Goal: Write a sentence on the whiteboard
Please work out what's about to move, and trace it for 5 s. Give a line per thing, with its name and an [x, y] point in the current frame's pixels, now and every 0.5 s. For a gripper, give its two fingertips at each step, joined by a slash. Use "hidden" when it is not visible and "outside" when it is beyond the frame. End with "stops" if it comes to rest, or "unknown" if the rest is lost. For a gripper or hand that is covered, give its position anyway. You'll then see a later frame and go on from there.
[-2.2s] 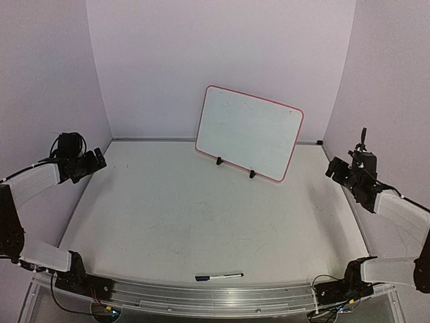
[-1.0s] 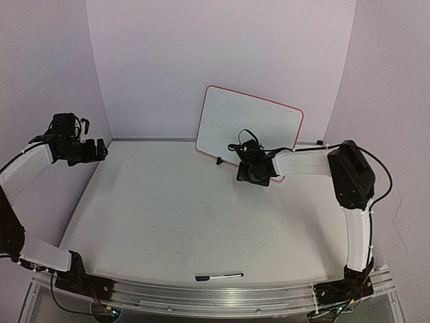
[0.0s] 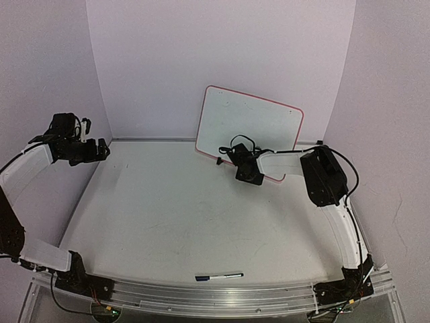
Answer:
red-framed whiteboard: [249, 133] [247, 133] [245, 137] [237, 146] [225, 155] stops
white marker pen: [222, 277] [222, 277] [222, 277] [222, 277] [222, 277] [222, 277] [222, 277] [222, 277] [222, 277] [222, 275] [224, 245]
dark blue marker cap: [202, 278] [202, 278] [202, 278] [202, 278] [202, 278] [202, 278] [202, 278] [202, 278] [202, 278] [202, 278] [205, 255]
left gripper: [110, 152]/[107, 150] [110, 153]/[108, 151] [111, 153]/[109, 151] [113, 154]/[111, 152] [117, 157]/[115, 155] [141, 180]/[140, 177] [190, 250]/[192, 245] [201, 277]/[205, 271] [205, 281]/[207, 276] [206, 281]/[208, 277] [211, 255]/[210, 252]
right gripper: [239, 174]/[243, 169] [240, 171]/[243, 169] [242, 177]/[245, 175] [240, 189]/[243, 186] [236, 201]/[238, 198] [238, 203]/[238, 199] [244, 200]/[244, 196] [248, 199]/[249, 196] [250, 199]/[250, 195] [248, 199]/[250, 196] [241, 213]/[241, 209]

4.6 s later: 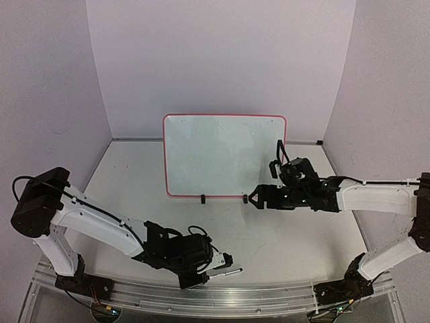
white marker pen: [222, 275] [225, 238] [231, 241] [229, 245] [228, 246] [227, 246] [227, 243] [228, 210] [226, 188] [231, 183] [237, 180]
dark blue marker cap: [202, 279] [206, 249] [212, 252] [211, 254] [210, 256] [210, 257] [210, 254] [208, 215] [203, 190] [195, 184] [188, 181]
left gripper: [206, 281]/[208, 277] [212, 249]/[210, 246] [217, 252]/[215, 248] [216, 254]/[215, 250] [216, 256]/[215, 252] [216, 256]/[215, 252] [215, 253]/[215, 246] [209, 209]/[208, 205] [207, 190]/[207, 187] [201, 185]/[200, 182] [193, 181]/[192, 179]
right gripper: [248, 199]/[249, 196] [239, 216]/[239, 212] [230, 233]/[227, 228] [225, 241]/[222, 237] [223, 246]/[220, 242] [223, 248]/[220, 245] [223, 246]/[220, 243] [223, 211]/[222, 208] [218, 189]/[218, 186] [225, 184]/[225, 181] [236, 181]/[236, 178]

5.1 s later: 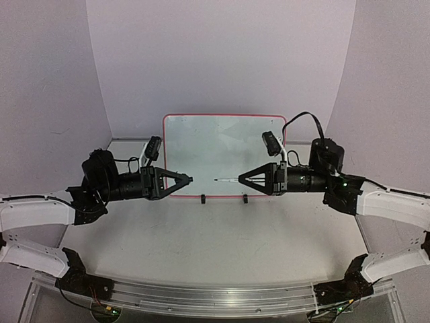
white marker pen: [239, 180] [253, 188] [255, 192] [255, 191] [249, 185] [238, 173] [223, 159] [204, 144] [198, 139] [196, 134] [190, 127]
dark blue marker cap: [185, 180] [181, 220] [178, 236] [194, 247] [201, 252] stops
left gripper: [191, 180]/[189, 178] [187, 221]/[186, 218] [184, 238]/[183, 236] [182, 233]/[183, 228] [169, 200]/[170, 197] [161, 162]/[161, 159] [166, 134]/[165, 131] [167, 133]/[166, 131] [166, 135]/[165, 133] stops
right gripper: [239, 180]/[239, 178] [249, 189]/[249, 186] [249, 193]/[249, 190] [248, 192]/[248, 189] [242, 185]/[243, 183] [230, 174]/[230, 171] [214, 159]/[215, 156] [197, 145]/[197, 142] [190, 139]/[191, 137] [188, 134]/[189, 131] [182, 128]/[183, 125]

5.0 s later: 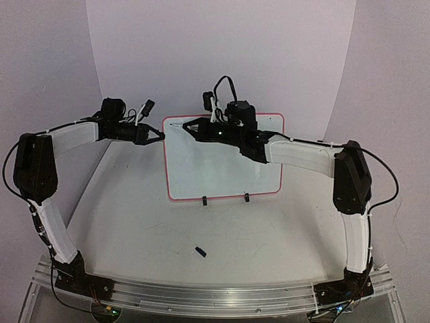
white marker pen: [189, 127] [189, 126] [189, 129] [190, 141] [193, 147] [195, 134] [193, 135] [191, 137] [190, 137] [194, 144] [198, 140]
right gripper: [182, 127]/[183, 124] [181, 127]/[182, 124] [183, 130]/[183, 127] [183, 142]/[183, 139] [186, 147]/[187, 144] [189, 134]/[189, 131] [186, 136]/[187, 133] [184, 137]/[185, 135] [183, 138]/[183, 135] [187, 145]/[187, 142] [191, 140]/[192, 138]

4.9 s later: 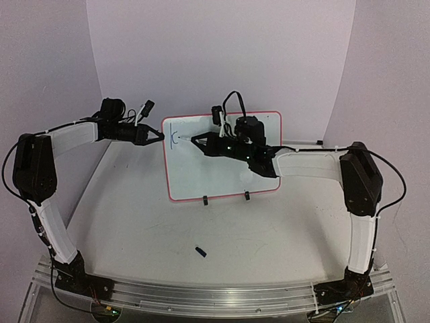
white marker pen: [198, 141] [198, 138] [198, 140] [202, 143] [202, 139] [198, 137] [198, 149] [204, 139] [206, 137] [206, 139] [207, 140]
right gripper: [191, 141]/[191, 138] [191, 139]/[192, 136] [190, 141]/[191, 138] [195, 144]/[196, 141] [195, 140]/[196, 137] [190, 137]/[191, 135] [190, 150]/[191, 147] [198, 139]/[198, 136] [199, 137]/[200, 134] [198, 140]/[199, 137] [200, 141]/[201, 138]

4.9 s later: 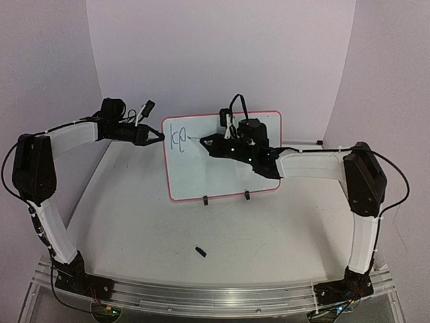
white marker pen: [207, 141] [209, 138] [206, 134] [204, 143] [209, 142] [212, 135] stops
right gripper: [200, 142]/[200, 139] [201, 138]/[202, 136] [199, 134]/[199, 131] [198, 144]/[198, 141] [203, 142]/[203, 139] [206, 135]/[206, 132] stops

